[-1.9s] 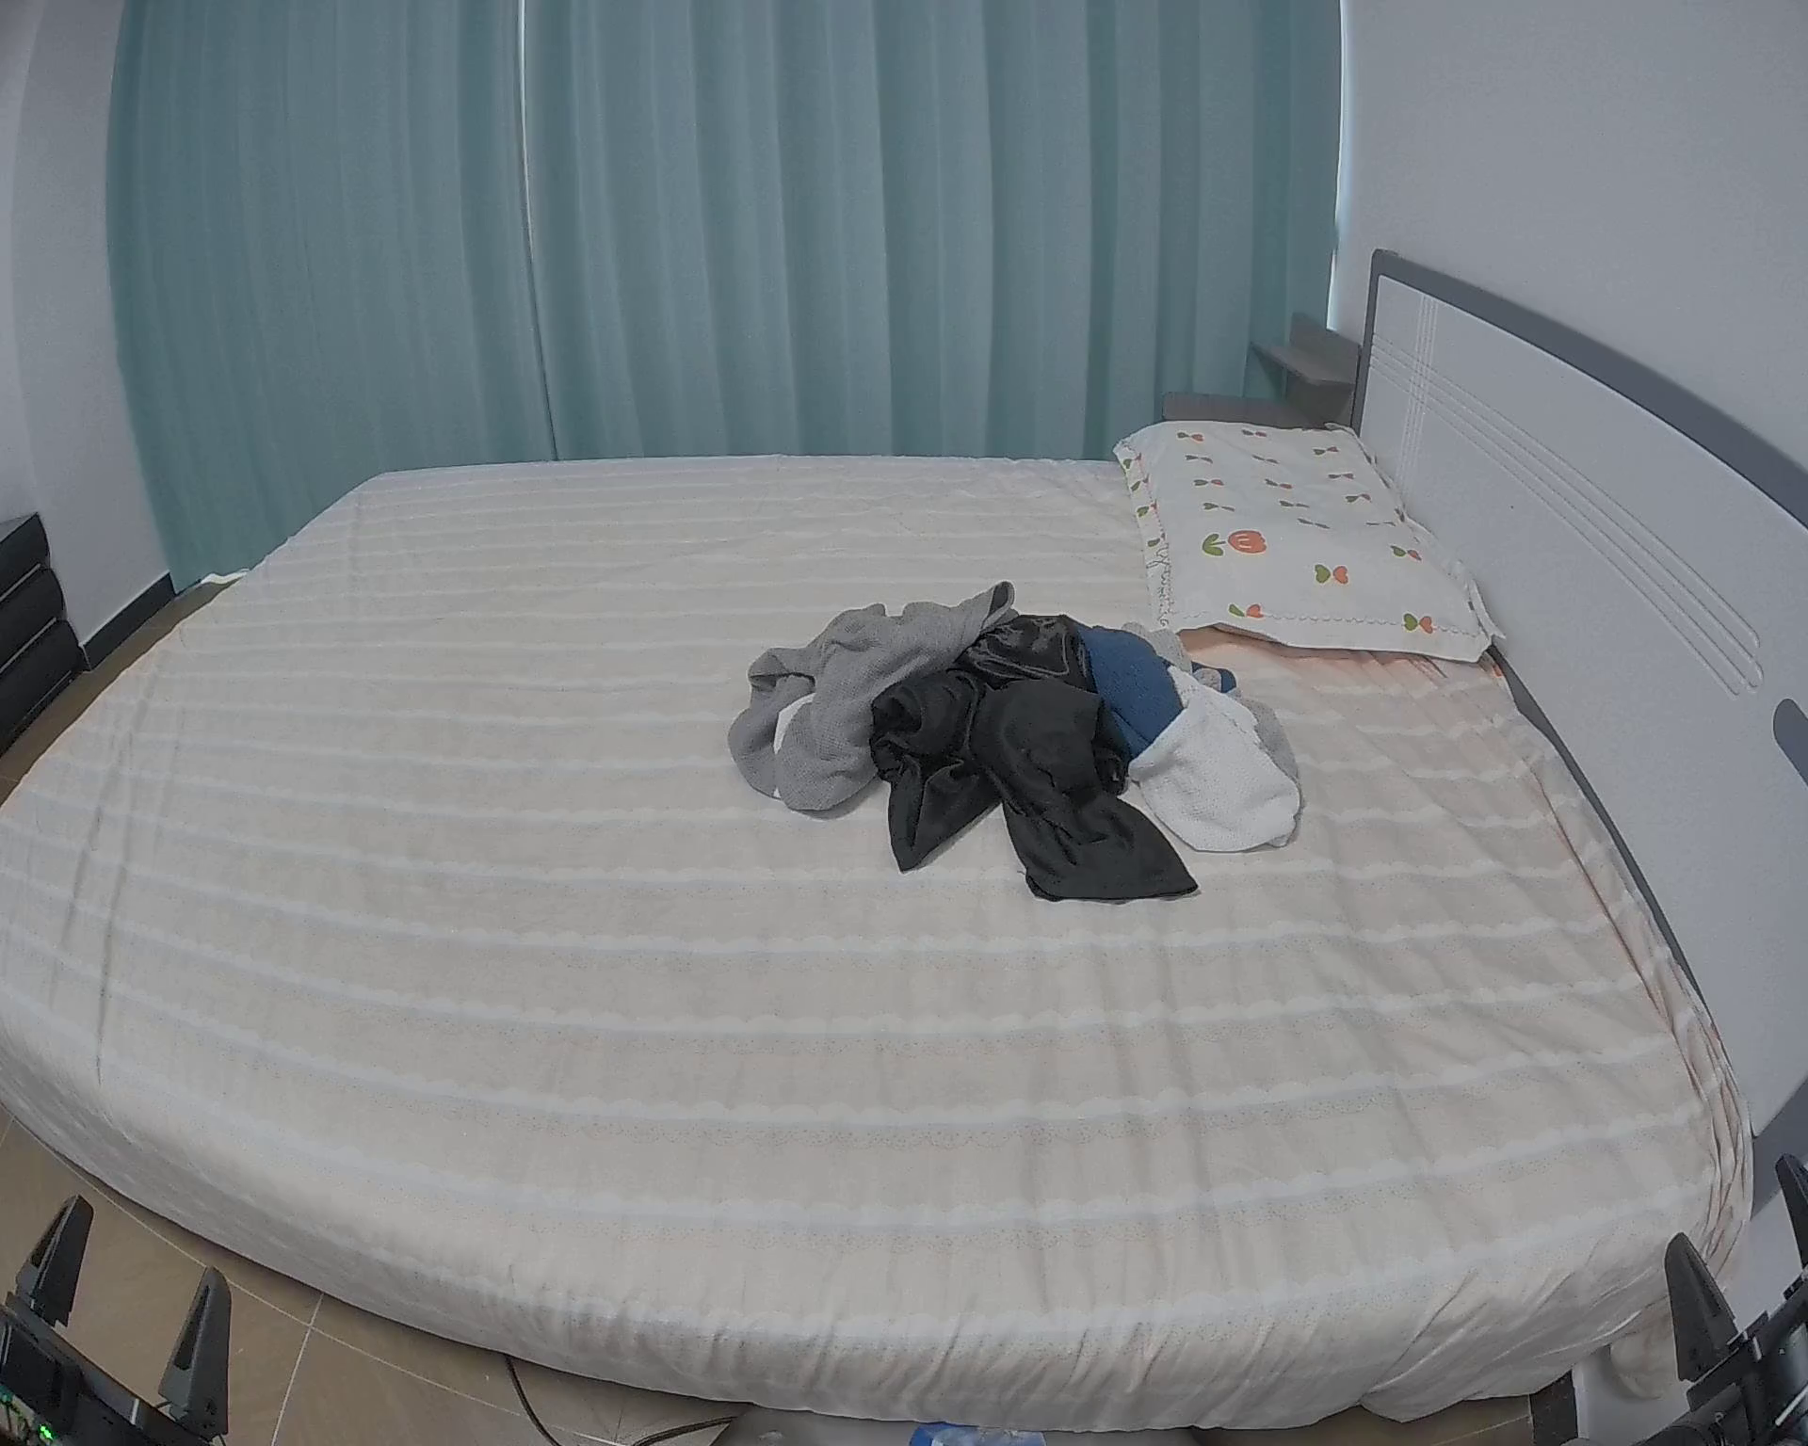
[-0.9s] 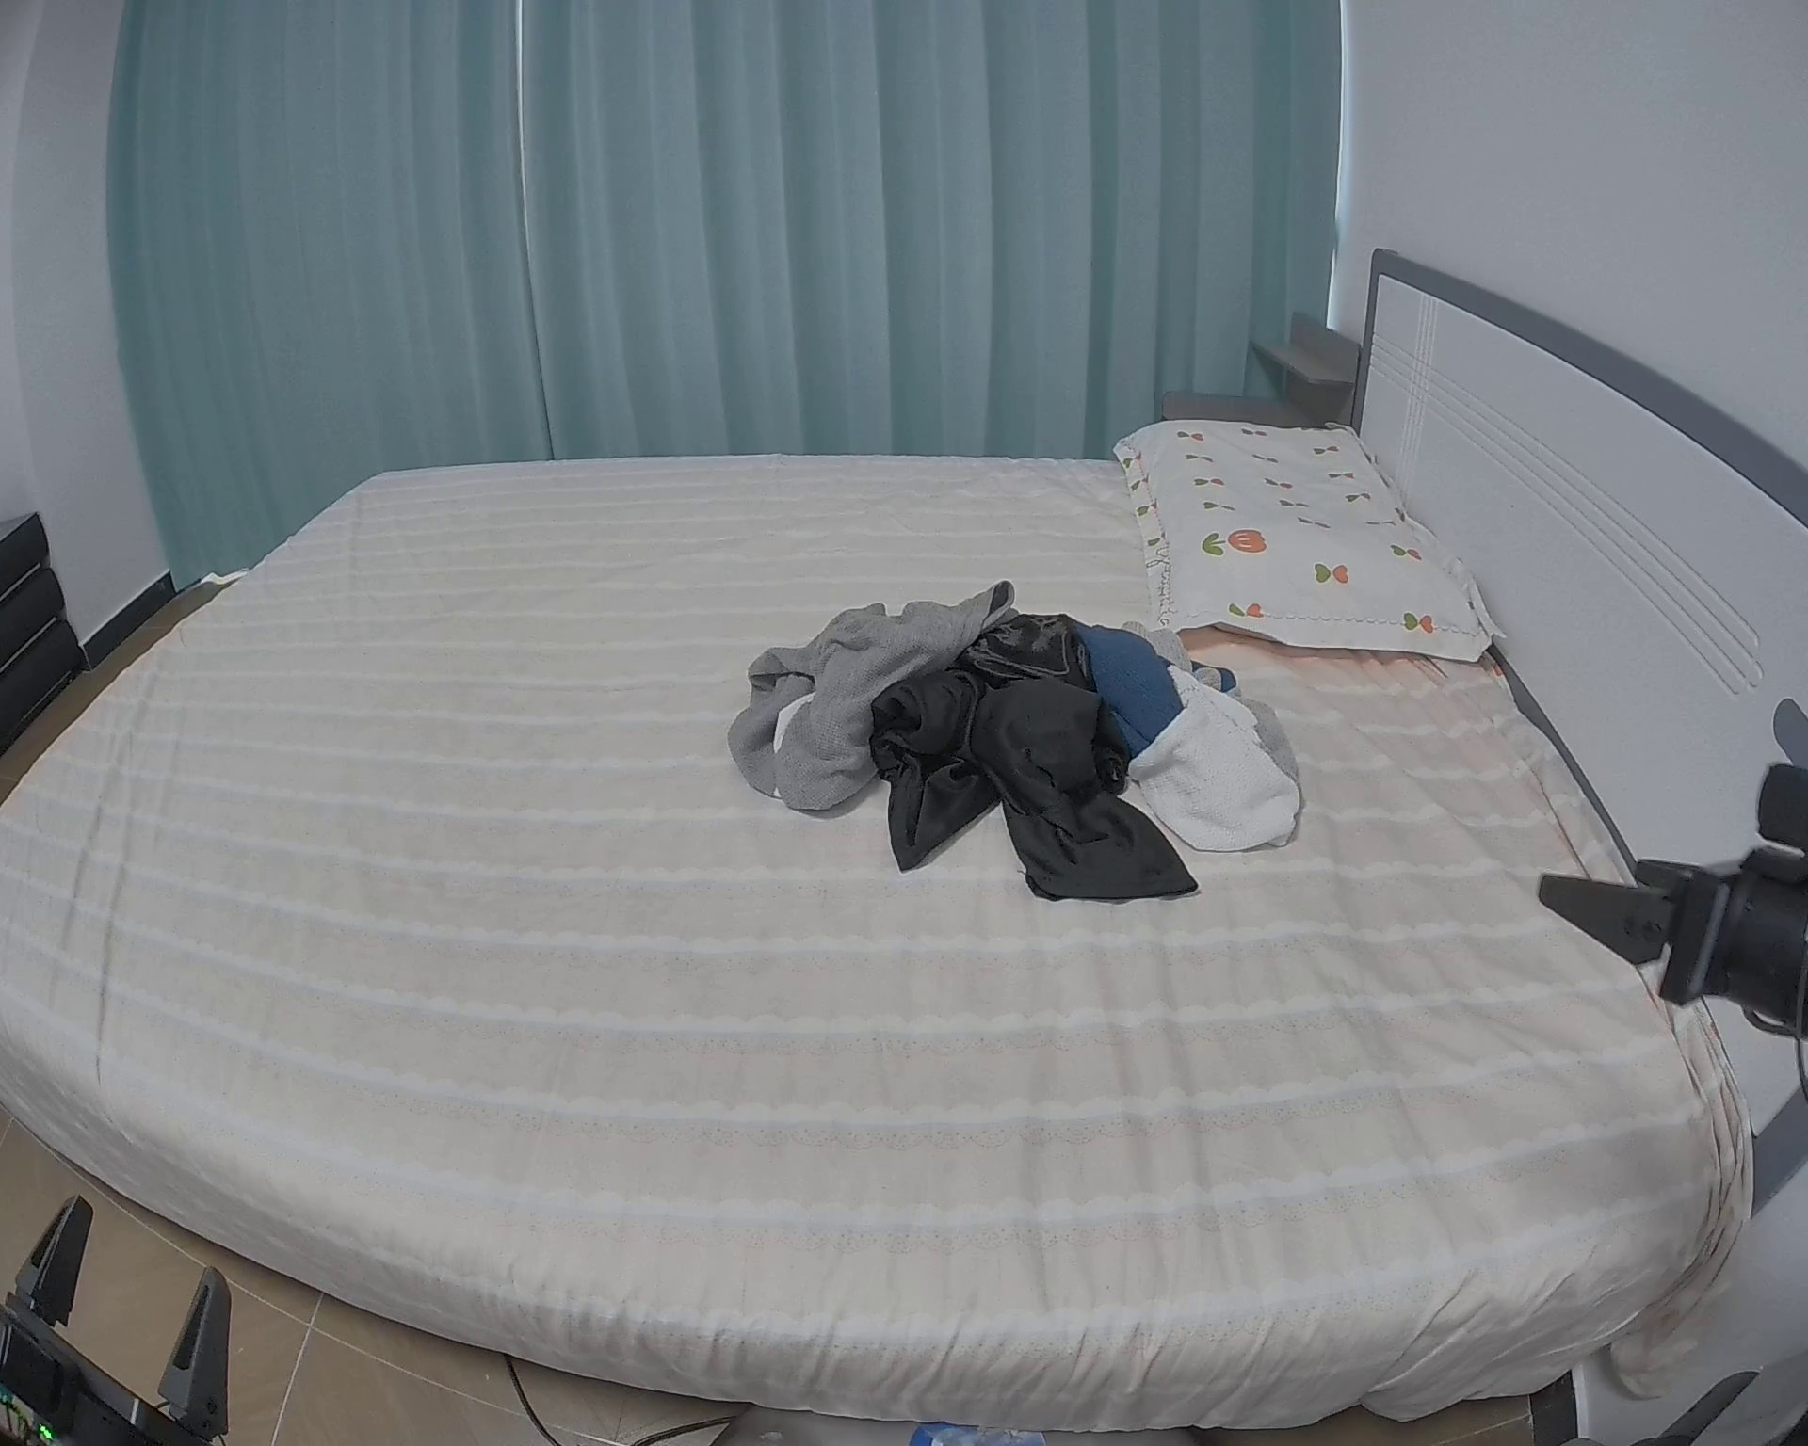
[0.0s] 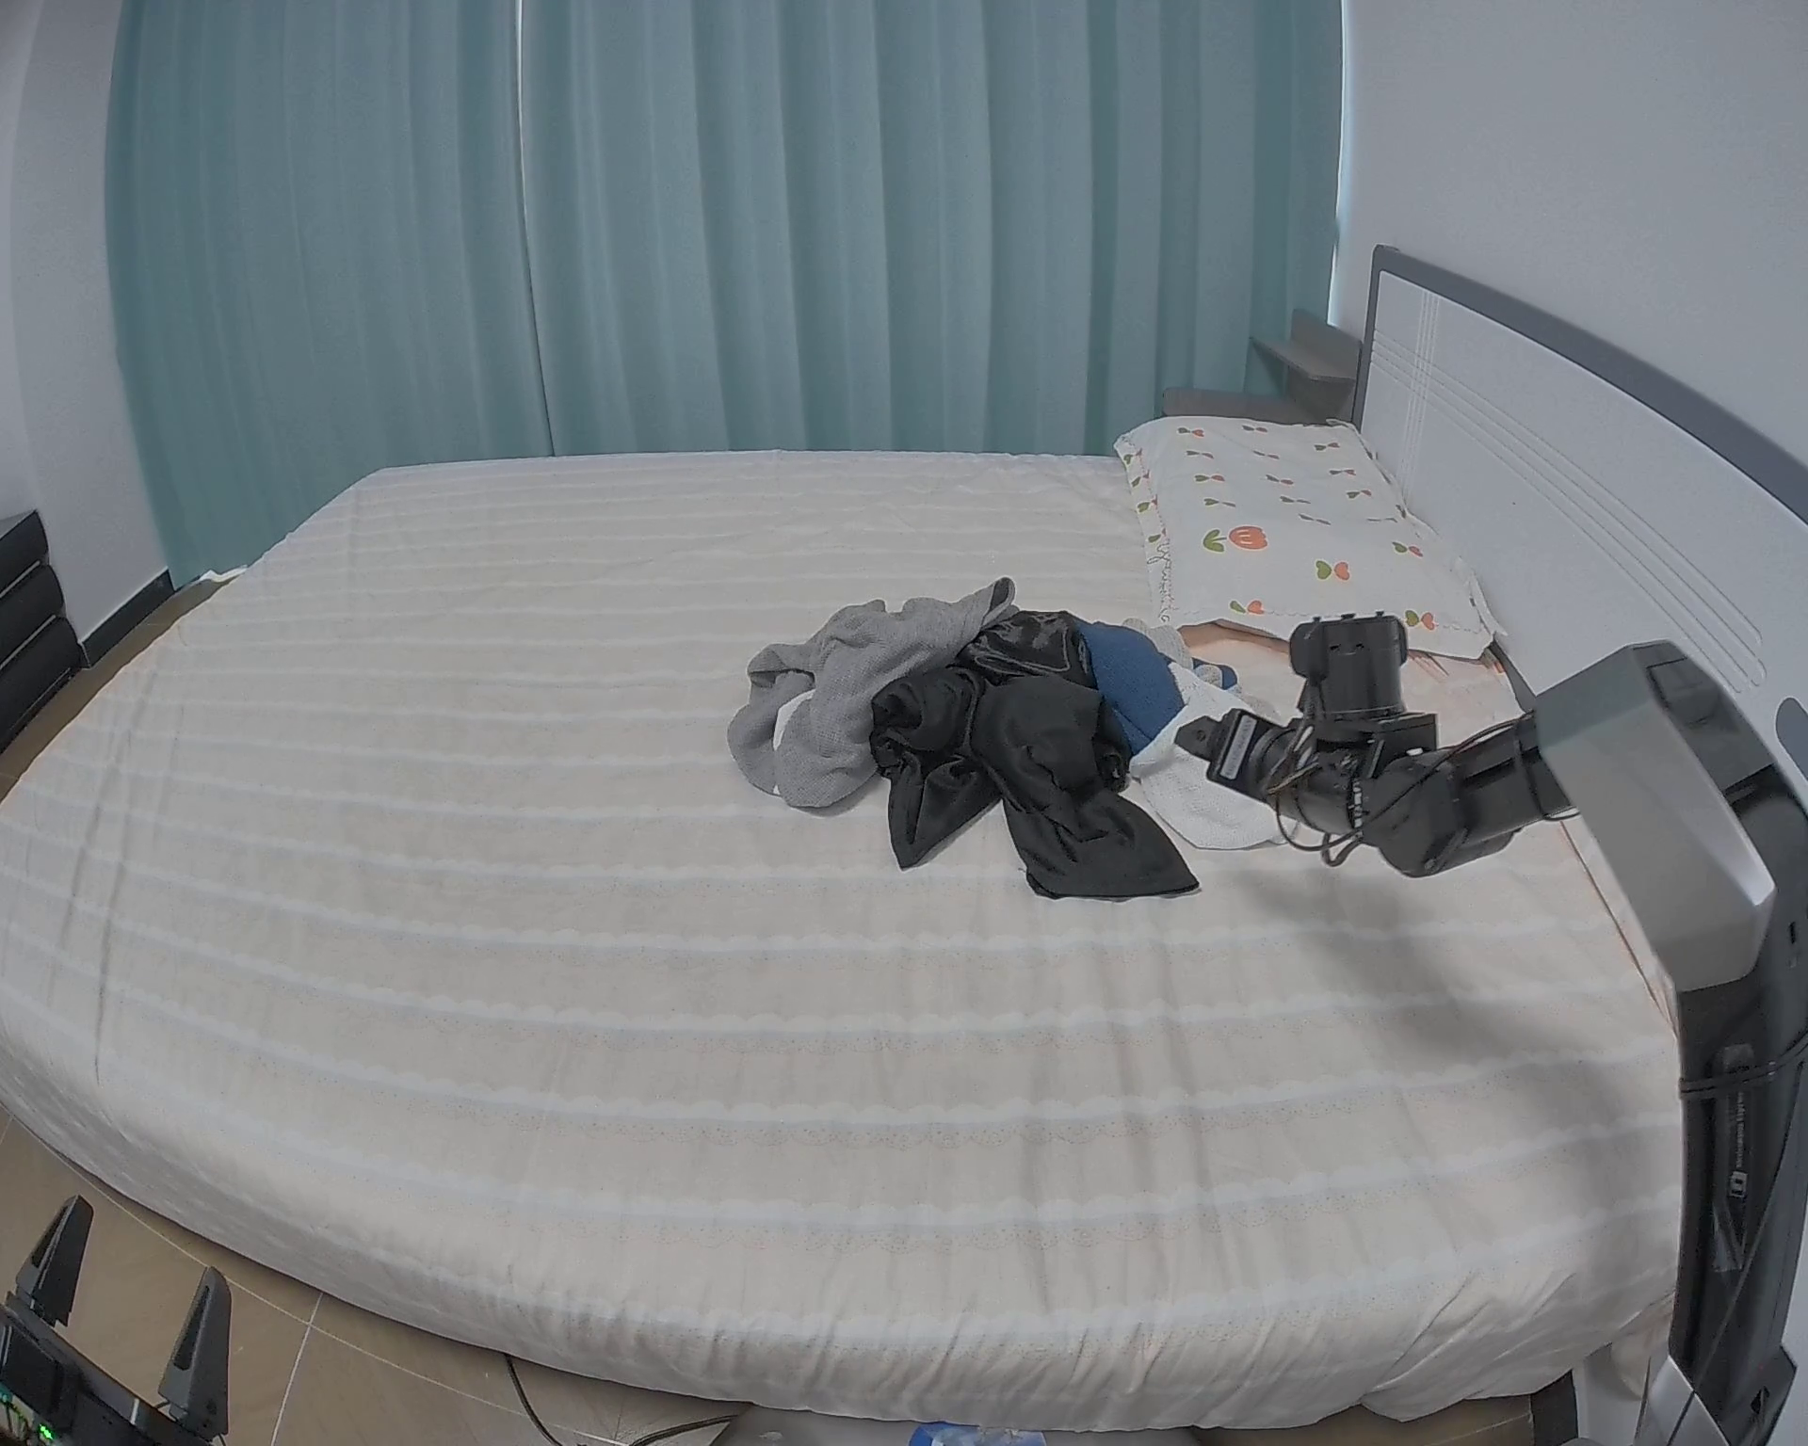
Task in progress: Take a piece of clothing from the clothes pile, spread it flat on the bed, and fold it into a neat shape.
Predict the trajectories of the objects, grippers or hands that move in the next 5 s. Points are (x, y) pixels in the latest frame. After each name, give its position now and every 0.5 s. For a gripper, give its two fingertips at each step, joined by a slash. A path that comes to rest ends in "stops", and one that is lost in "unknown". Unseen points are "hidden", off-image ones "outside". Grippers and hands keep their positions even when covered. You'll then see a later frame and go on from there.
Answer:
black T-shirt: (1028, 777) (1028, 777) (1027, 777) (1026, 777) (1025, 779) (1025, 781) (1047, 804) (1087, 840) (1138, 876) (1190, 911) (1201, 912)
robot's left gripper: (89, 1204)/(217, 1274) (89, 1204)/(217, 1274) (89, 1204)/(217, 1274) (89, 1204)/(217, 1274) (89, 1204)/(217, 1274) (89, 1204)/(217, 1274) (89, 1204)/(217, 1274) (89, 1204)/(217, 1274) (90, 1202)/(221, 1278) (15, 1133)/(123, 1204) (156, 1049)/(284, 1143)
robot's right gripper: (1173, 739)/(1274, 785) (1130, 790)/(1228, 832) (1116, 827)/(1212, 866) (1086, 835)/(1169, 867) (1126, 843)/(1133, 846) (1134, 852)/(1141, 856) (1185, 920)/(1192, 925) (1289, 767)/(1295, 773) (1362, 496)/(1364, 507) (1314, 585)/(1317, 594) (1310, 598)/(1314, 607)

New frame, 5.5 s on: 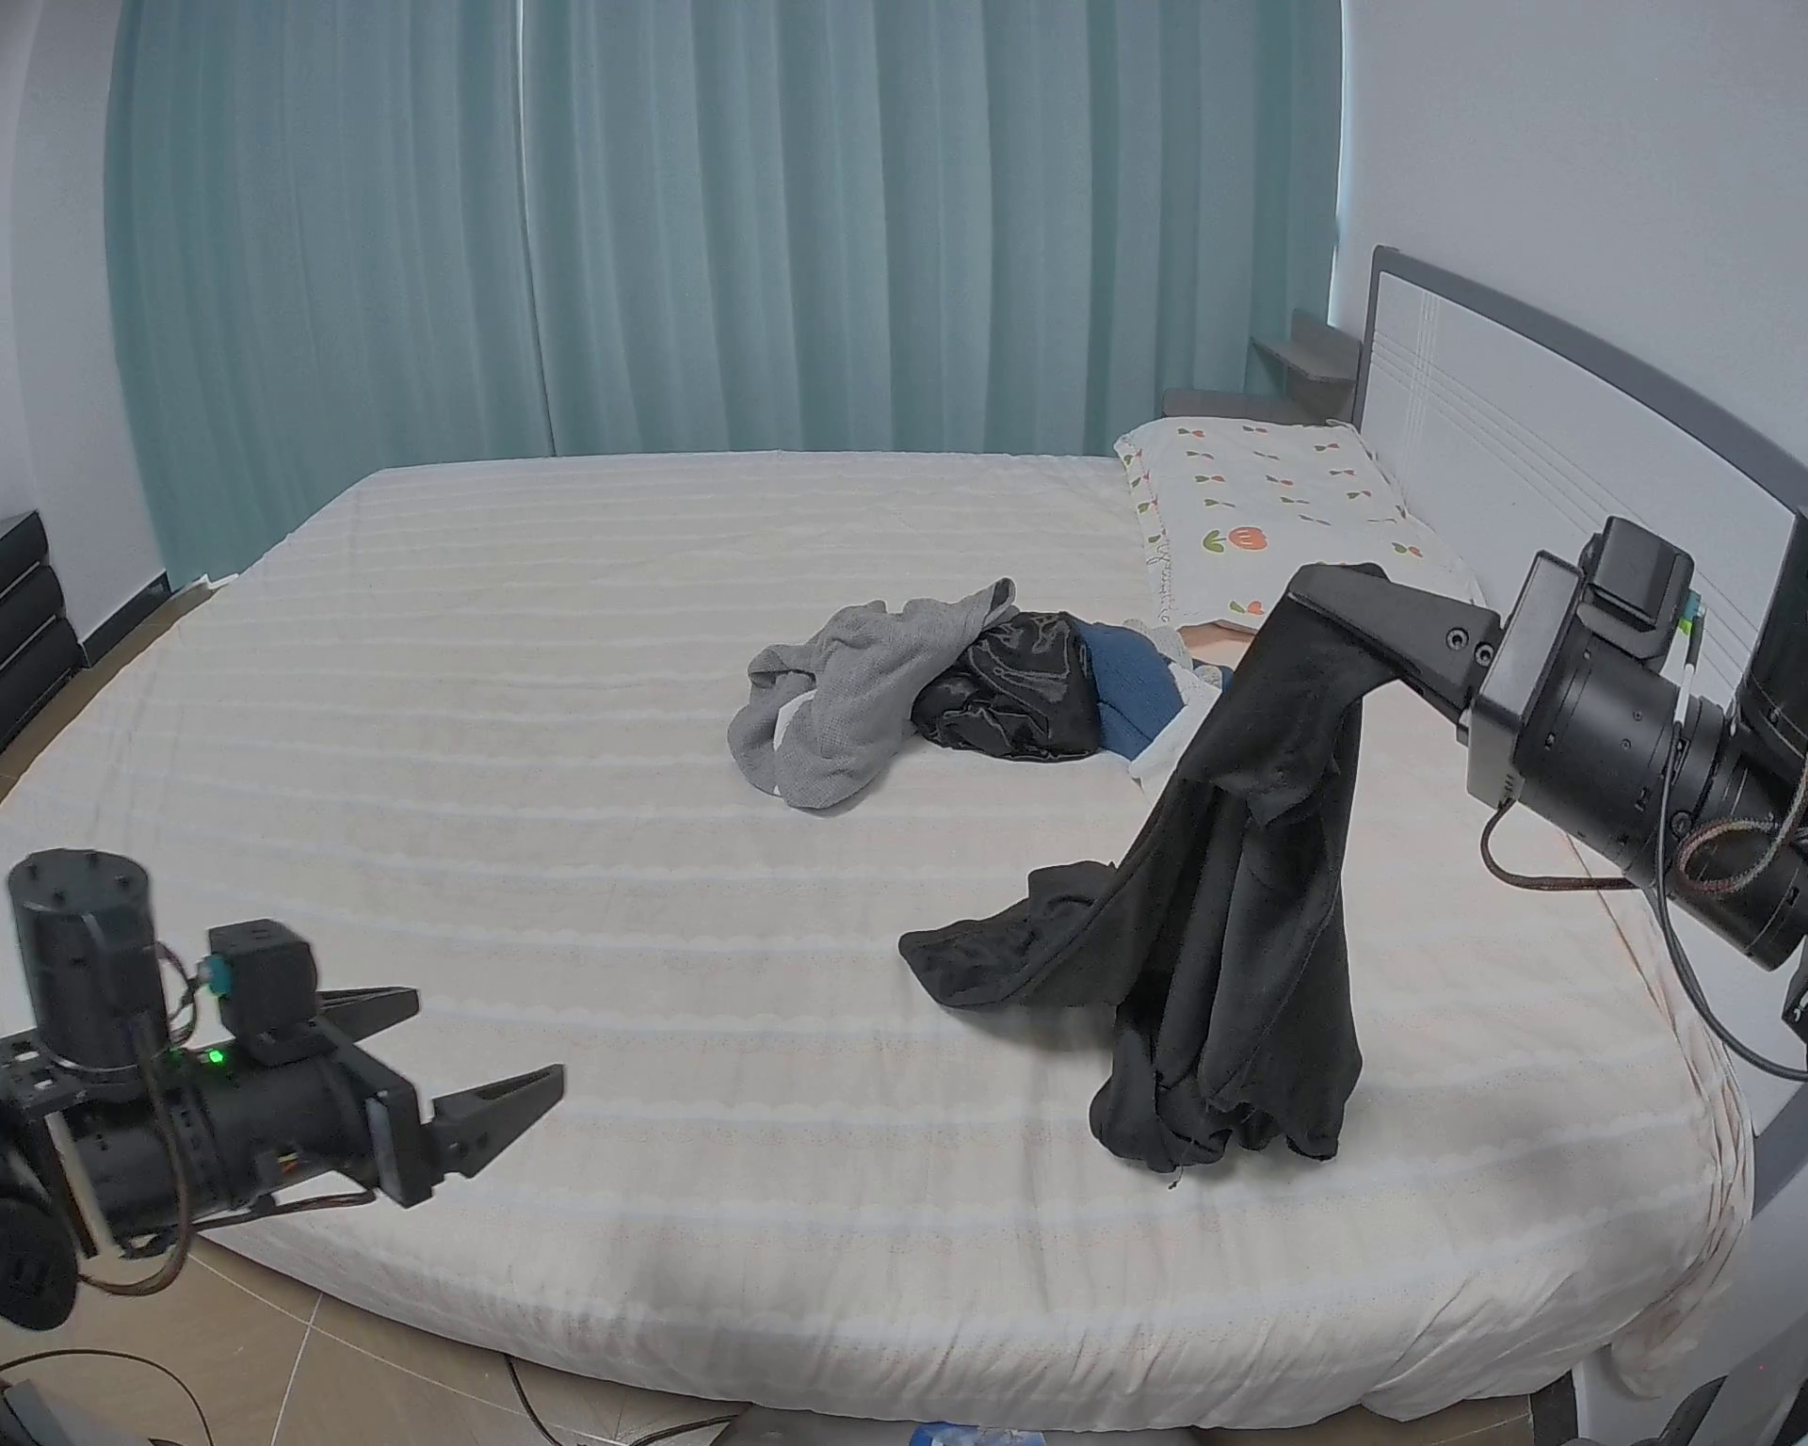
black T-shirt: (1201, 904) (1211, 882) (1221, 860) (1232, 839) (1152, 820) (1073, 802) (1015, 850) (995, 961) (997, 929) (1001, 915) (1035, 916)
robot's left gripper: (442, 1003)/(584, 1076) (757, 988)/(895, 1046) (891, 935)/(1020, 974) (973, 955)/(981, 955) (927, 869)/(935, 868) (748, 570)/(757, 565) (709, 673)/(717, 667) (744, 850)/(752, 845) (731, 893)/(739, 888) (710, 868)/(717, 862) (679, 829)/(686, 823)
robot's right gripper: (1317, 548)/(1321, 558) (1328, 460)/(1331, 472) (1333, 418)/(1336, 430) (1338, 408)/(1340, 420) (1280, 499)/(1285, 509) (1308, 256)/(1313, 266) (1204, 509)/(1210, 517) (1130, 657)/(1138, 664) (1148, 649)/(1156, 656) (1160, 648)/(1168, 655) (1162, 641)/(1170, 648)

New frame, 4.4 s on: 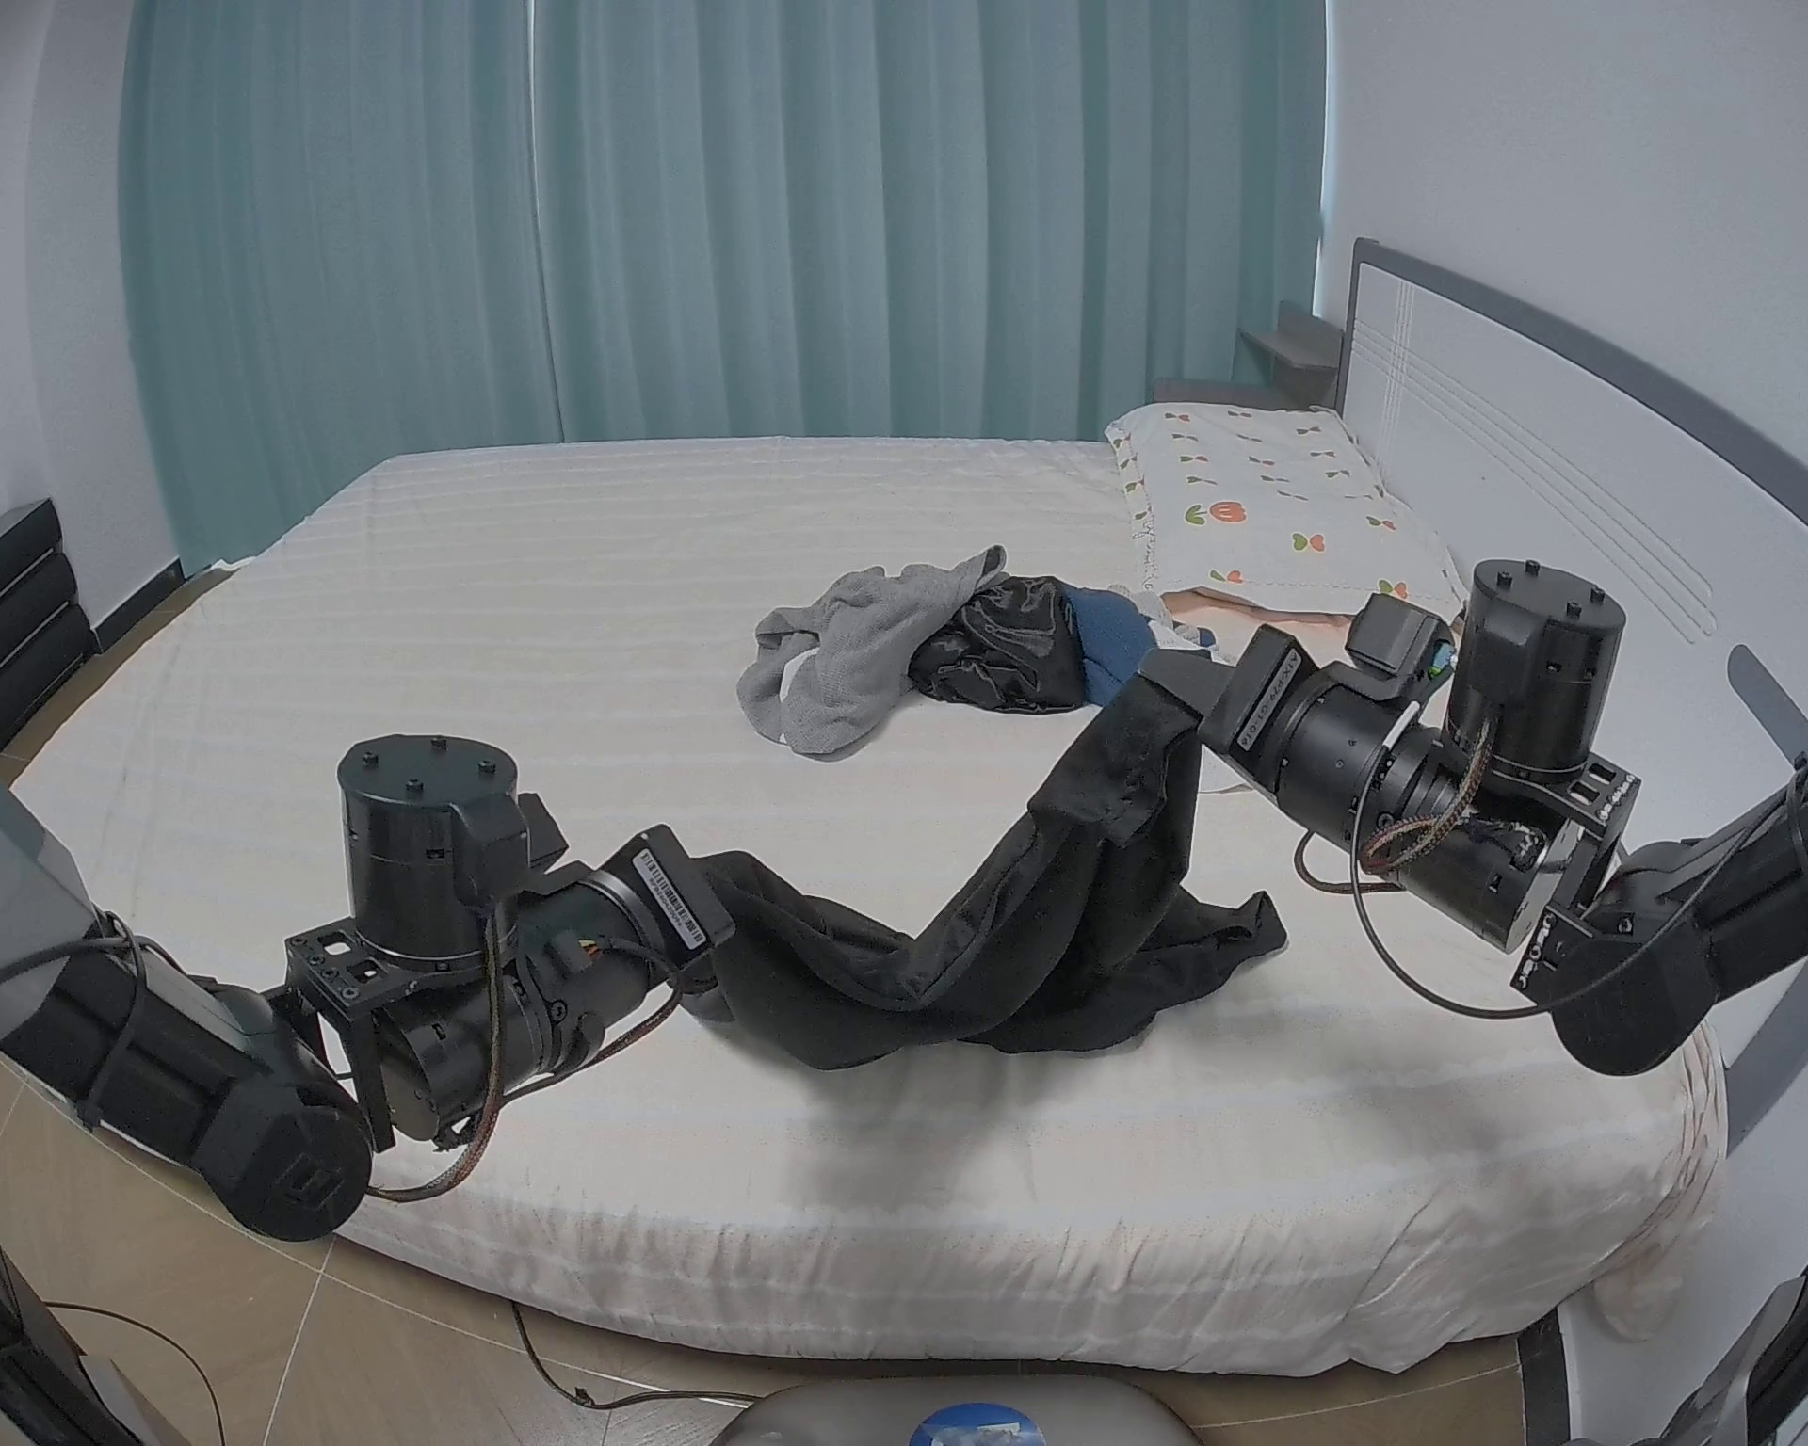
black T-shirt: (994, 915) (1028, 916) (1062, 917) (1085, 917) (1090, 920) (1094, 933) (1102, 949) (1099, 949) (1081, 892) (1055, 841) (1042, 850)
robot's left gripper: (720, 876)/(727, 870) (681, 834)/(688, 828) (673, 818)/(679, 812) (668, 812)/(675, 806) (658, 802)/(665, 796) (641, 796)/(648, 789) (643, 790)/(649, 784) (652, 801)/(659, 795) (649, 770)/(657, 763) (524, 645)/(530, 637) (528, 653)/(534, 645)
robot's right gripper: (1159, 647)/(1166, 654) (1161, 646)/(1168, 653) (1167, 632)/(1175, 639) (1184, 595)/(1191, 603) (1193, 583)/(1200, 591) (1184, 589)/(1190, 597) (1194, 582)/(1201, 590) (1202, 579)/(1209, 587) (1255, 485)/(1262, 494) (1530, 225)/(1532, 239) (1507, 275)/(1510, 287)

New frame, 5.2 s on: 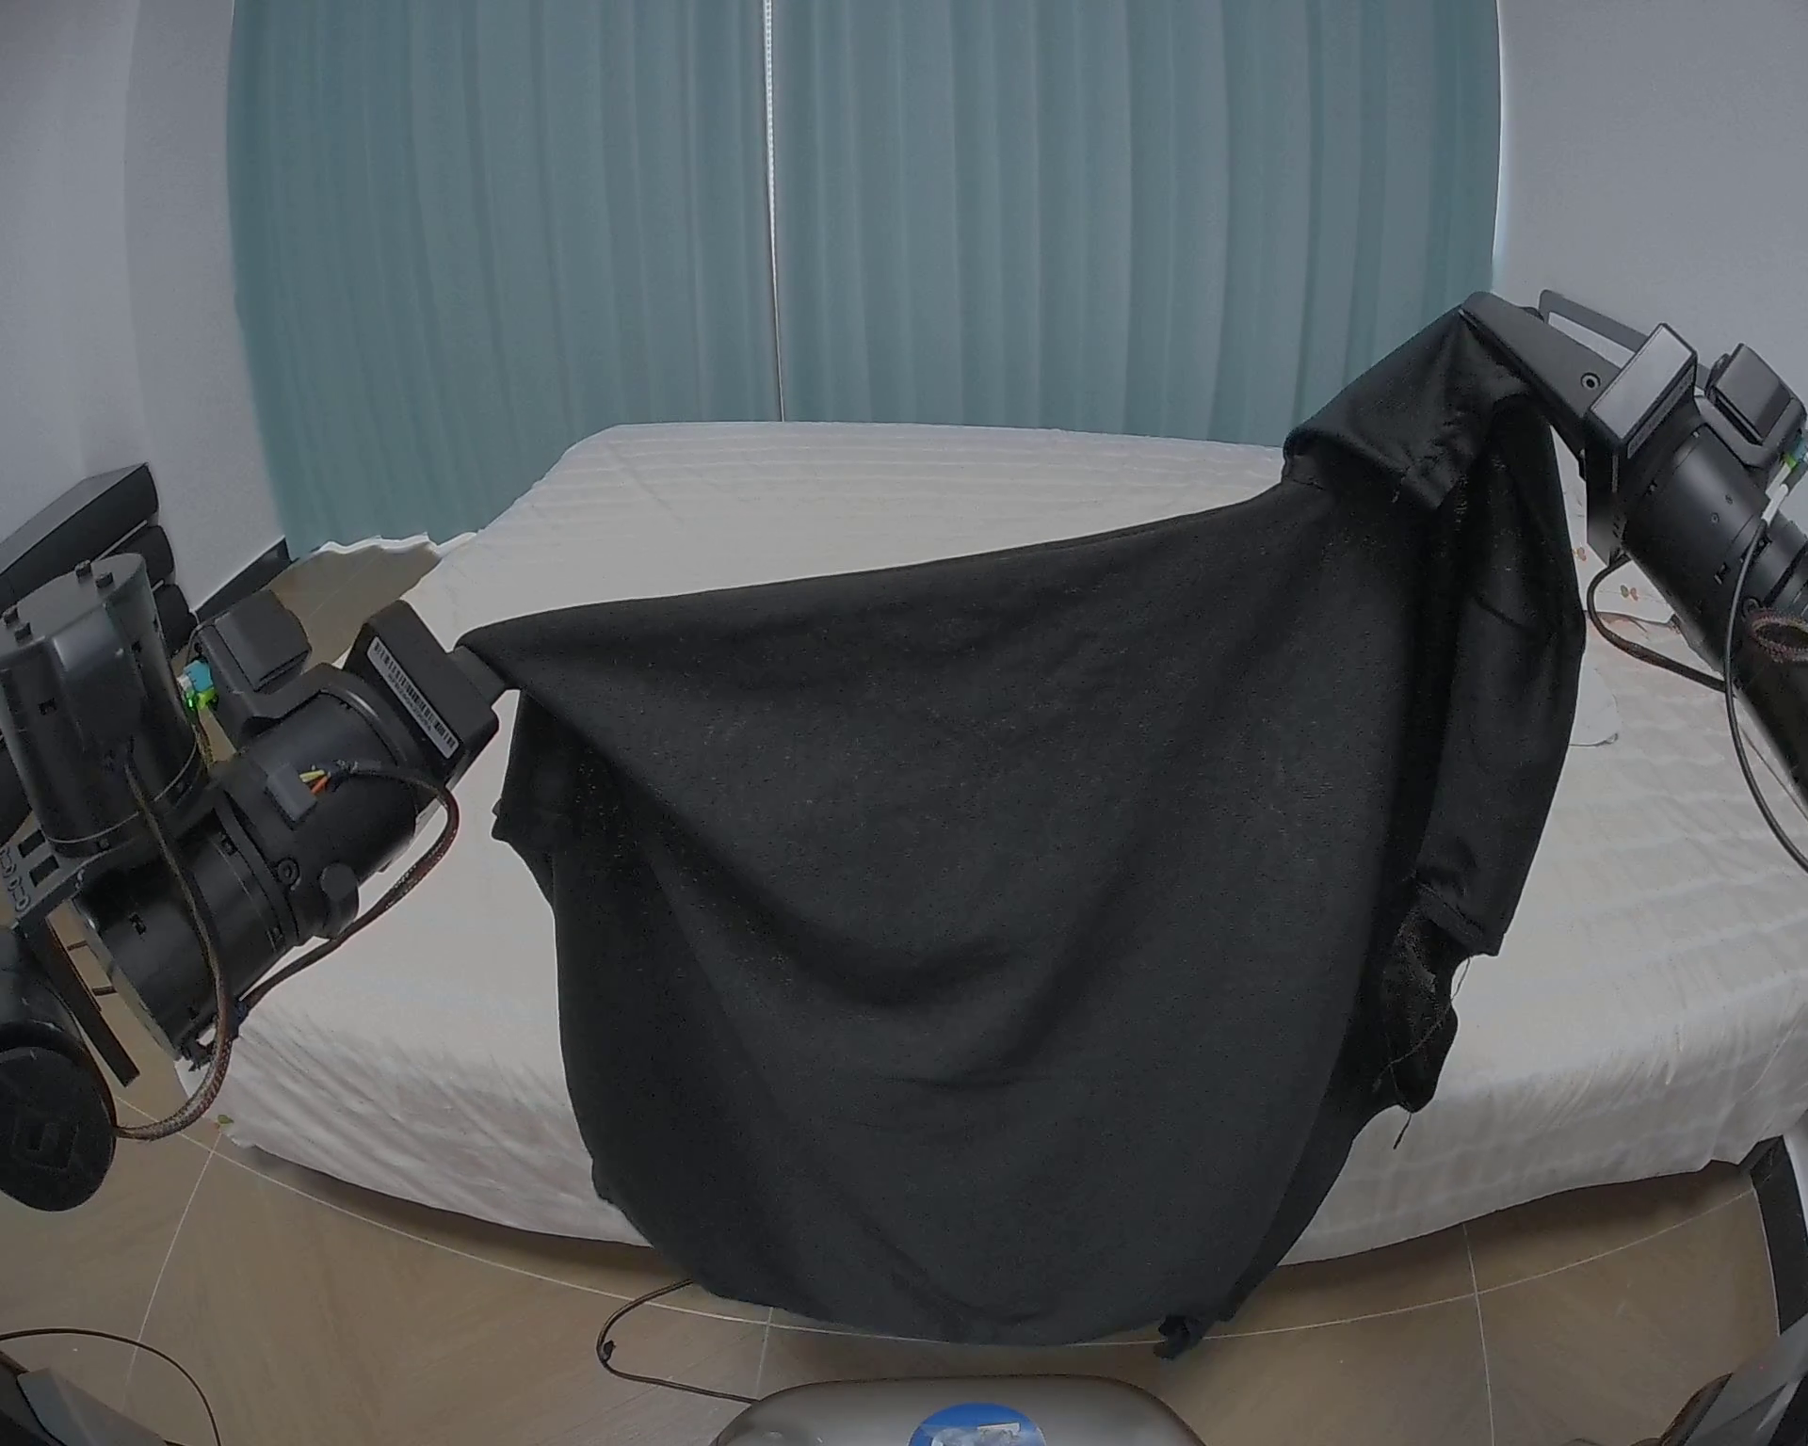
black T-shirt: (1037, 861) (1040, 881) (1018, 962) (997, 1043) (980, 1114) (977, 1144) (977, 1144) (977, 1144) (977, 1127) (977, 1079) (979, 1078)
robot's left gripper: (532, 652)/(538, 644) (559, 689)/(565, 682) (613, 677)/(619, 671) (698, 736)/(704, 731) (697, 876)/(785, 815) (628, 980)/(723, 916) (600, 960)/(673, 865) (571, 994)/(630, 888) (588, 1040)/(651, 936) (600, 1046)/(663, 944) (603, 1048)/(666, 947)
robot's right gripper: (1485, 295)/(1489, 306) (1455, 320)/(1458, 331) (1367, 366)/(1372, 375) (1237, 496)/(1244, 502) (1146, 696)/(1218, 731) (1216, 755)/(1297, 802) (1214, 777)/(1292, 831) (1156, 895)/(1246, 940) (1142, 935)/(1235, 977) (1098, 891)/(1178, 954) (1106, 899)/(1152, 942)

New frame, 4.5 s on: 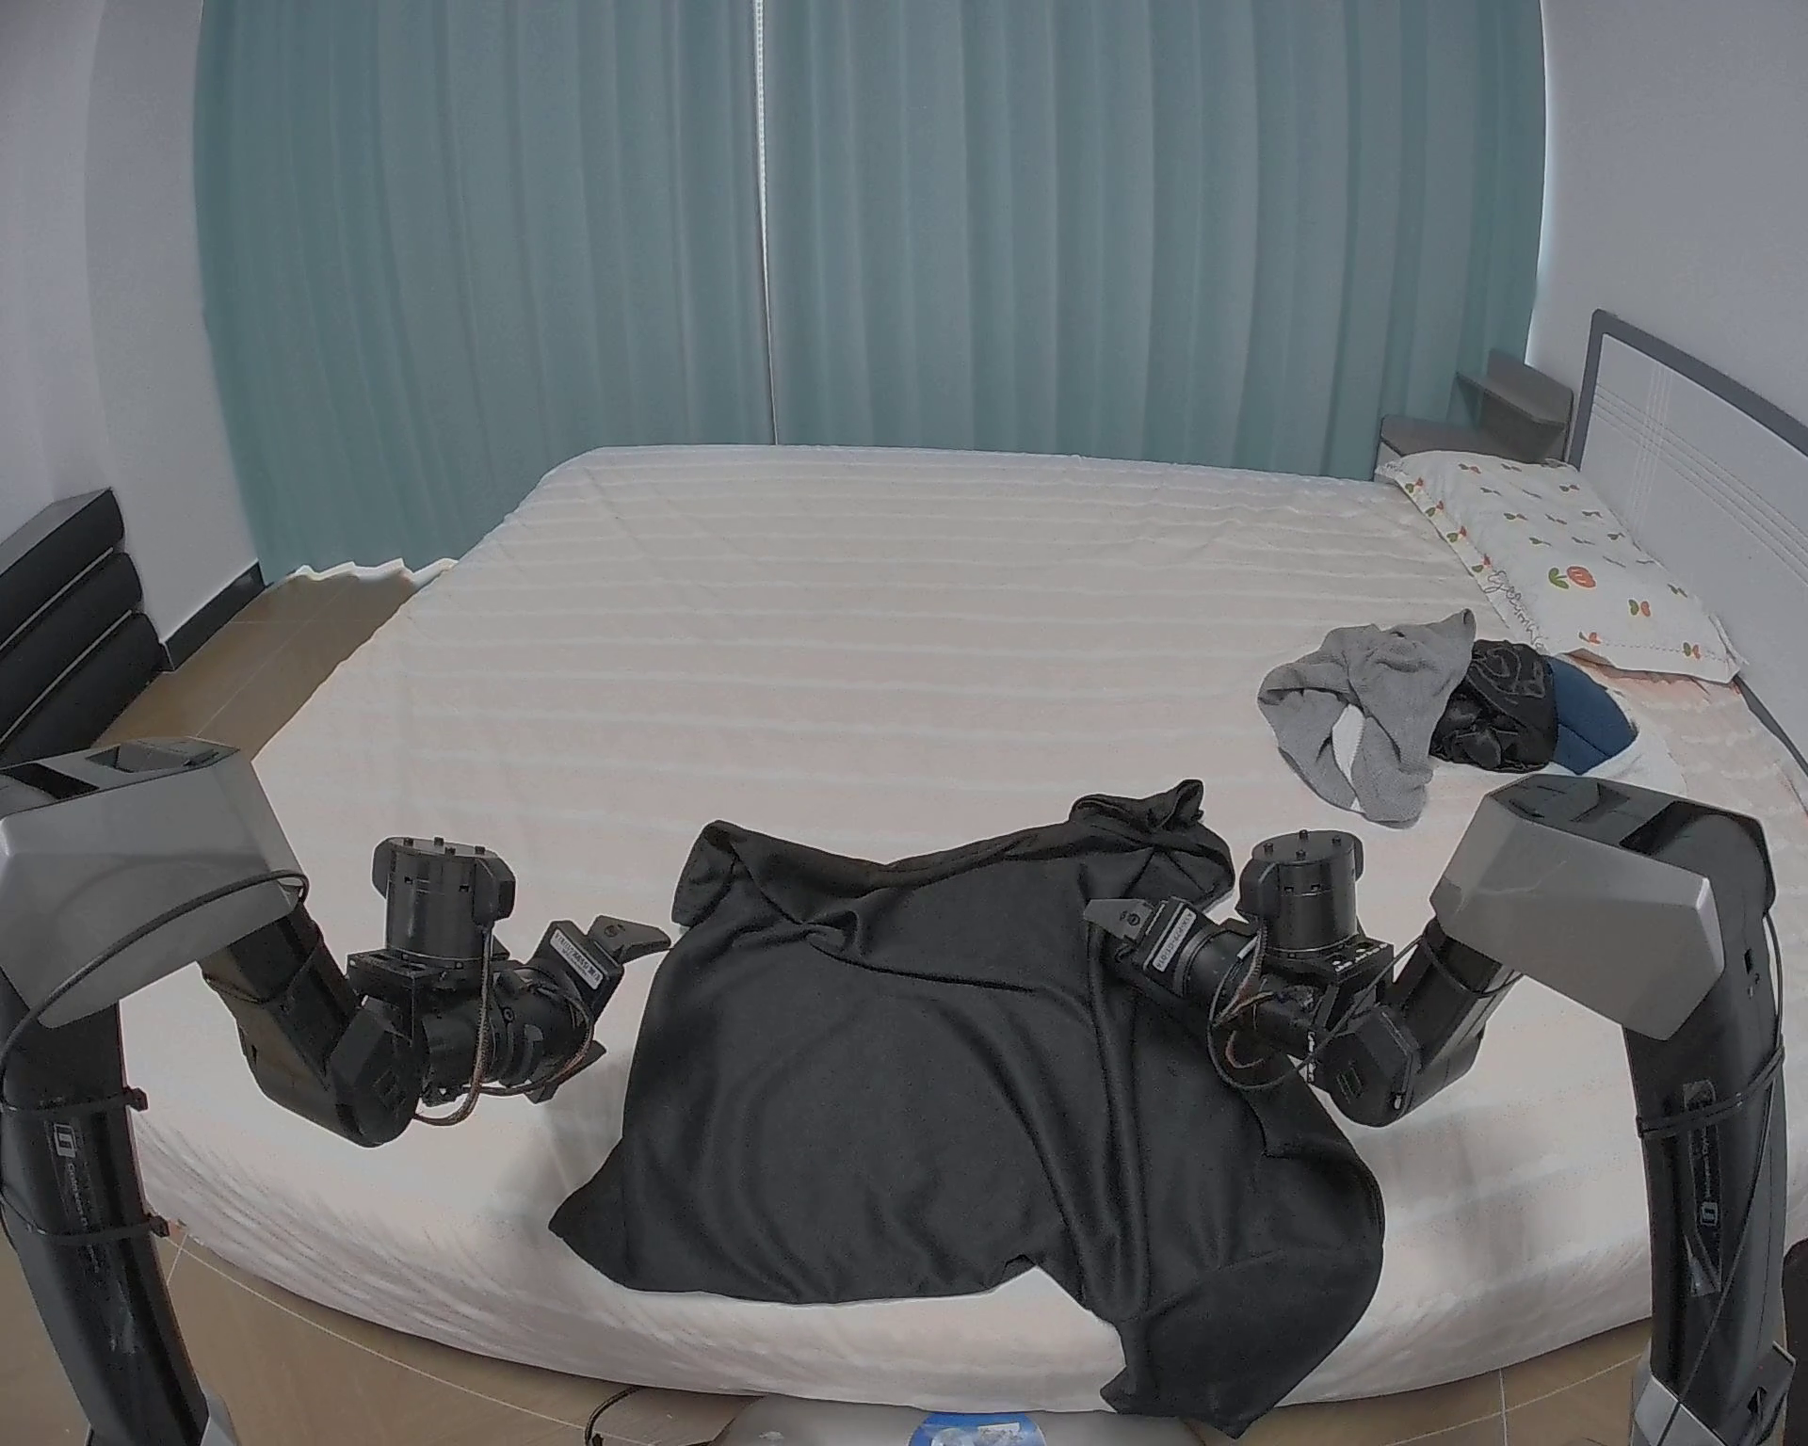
robot's left gripper: (600, 1046)/(663, 944) (603, 1048)/(666, 947) (602, 1051)/(666, 951) (602, 1054)/(666, 954) (602, 1053)/(666, 954) (603, 1054)/(667, 954) (603, 1053)/(667, 953) (605, 1038)/(669, 938) (637, 966)/(710, 879) (659, 937)/(749, 876) (671, 843)/(677, 838)
robot's right gripper: (1098, 891)/(1178, 954) (1106, 899)/(1152, 942) (1173, 907)/(1177, 911) (1263, 844)/(1266, 848) (1332, 820)/(1335, 824) (1340, 821)/(1346, 831) (1320, 788)/(1371, 868) (1314, 793)/(1366, 874) (1287, 804)/(1341, 888) (1273, 808)/(1329, 892) (1257, 814)/(1314, 897)

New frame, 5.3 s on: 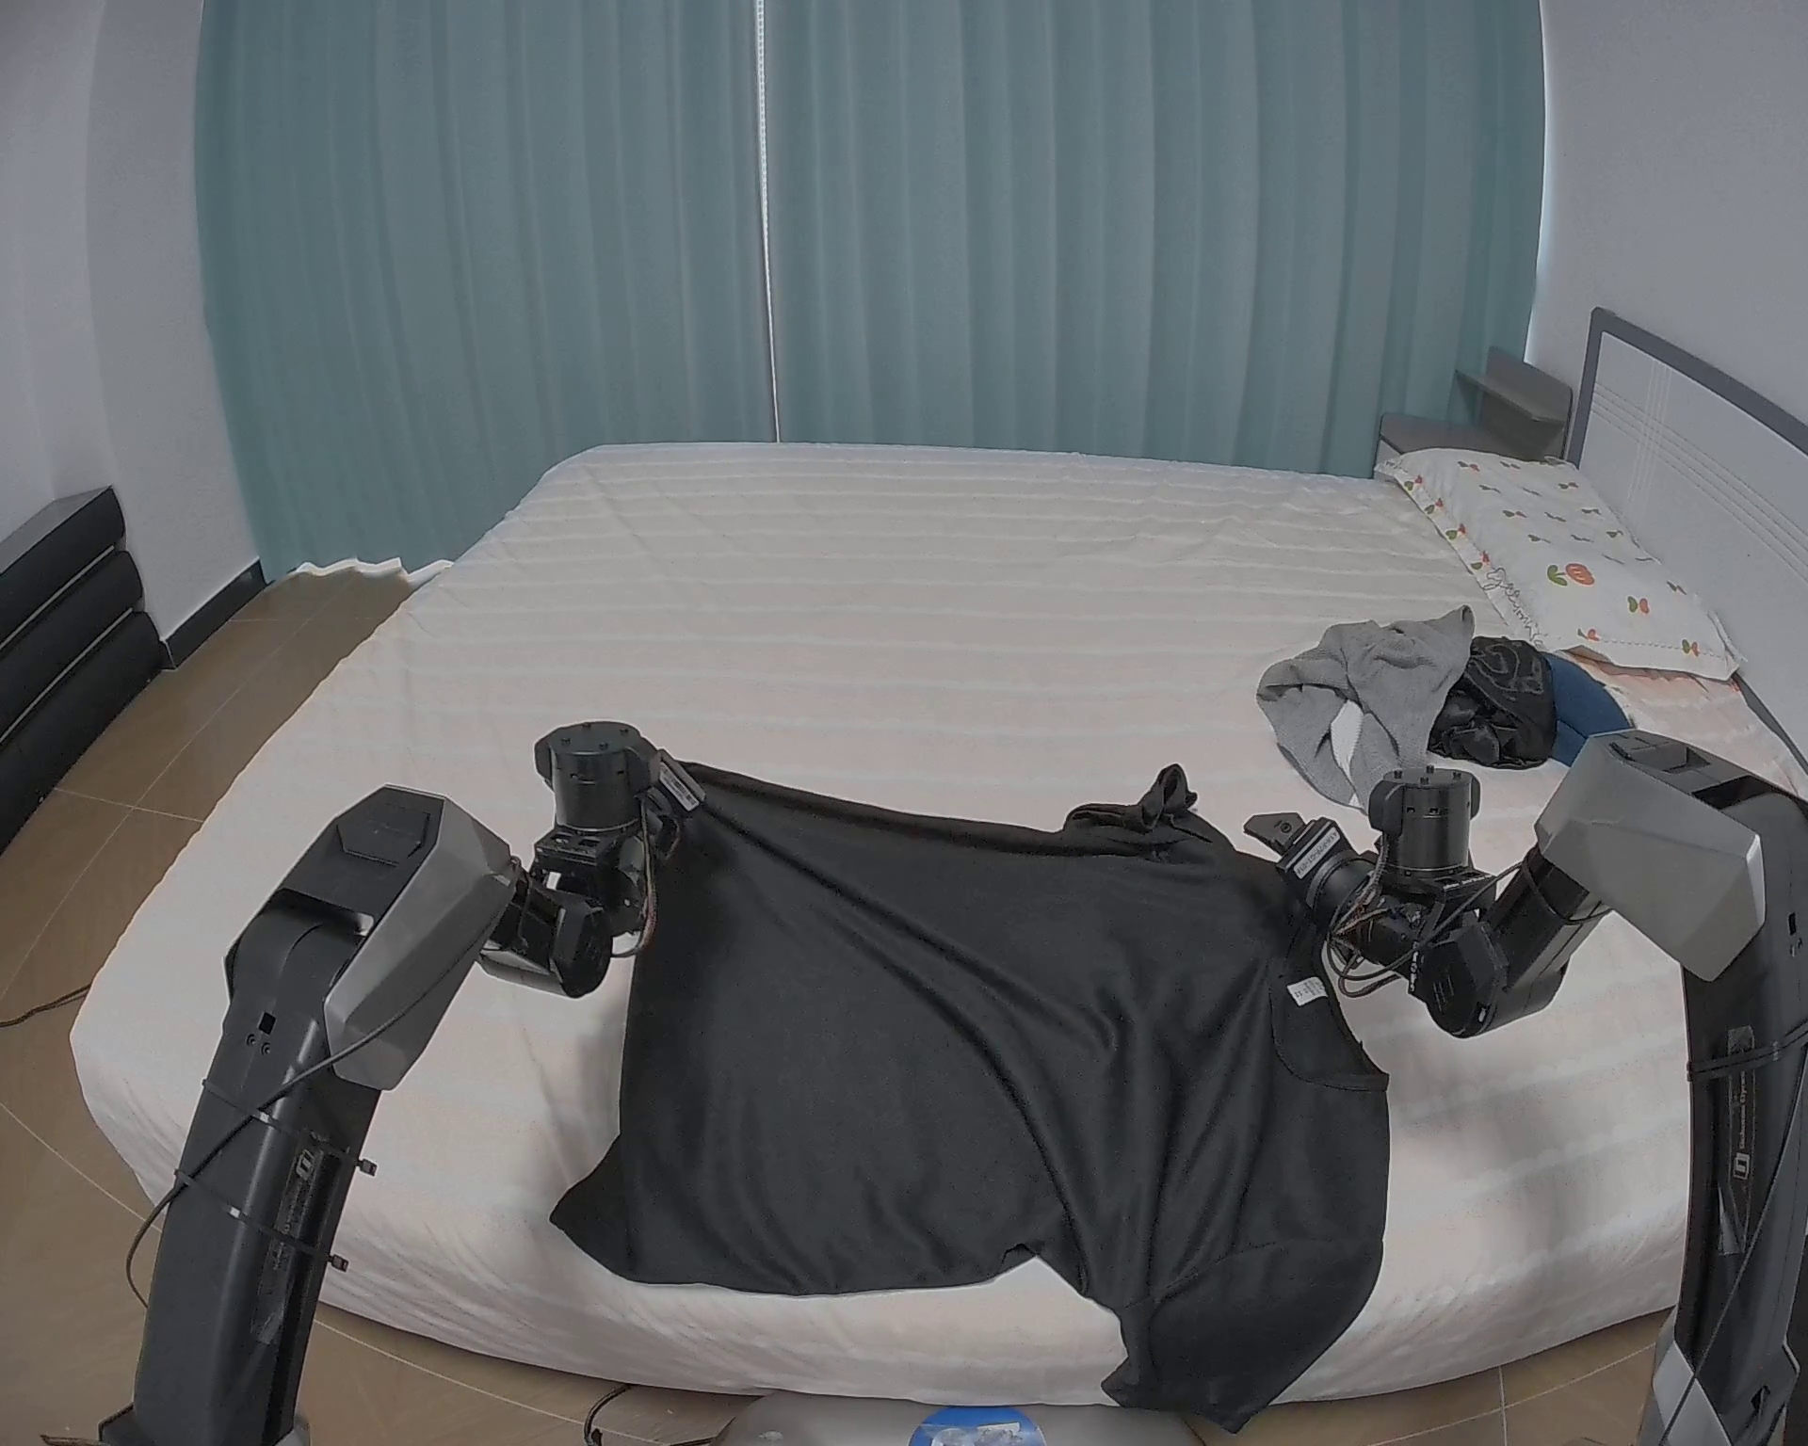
black T-shirt: (992, 1056) (980, 1036) (980, 1044) (980, 1045) (980, 1045) (980, 1038) (982, 978) (983, 944) (983, 935) (976, 936) (963, 941)
robot's left gripper: (635, 769)/(641, 764) (589, 769)/(638, 732) (575, 858)/(660, 804) (558, 936)/(645, 876) (537, 995)/(617, 908) (531, 1073)/(604, 975) (553, 1138)/(622, 1040) (547, 1089)/(624, 1007) (573, 1065)/(638, 999) (592, 1080)/(597, 1075) (515, 1101)/(521, 1097)
robot's right gripper: (1257, 816)/(1314, 899) (1257, 815)/(1315, 898) (1260, 810)/(1318, 893) (1265, 799)/(1324, 883) (1264, 806)/(1332, 889) (1294, 919)/(1363, 996) (1301, 975)/(1367, 1046) (1294, 984)/(1361, 1054) (1291, 983)/(1358, 1052) (1305, 990)/(1375, 1055) (1308, 1021)/(1382, 1078)

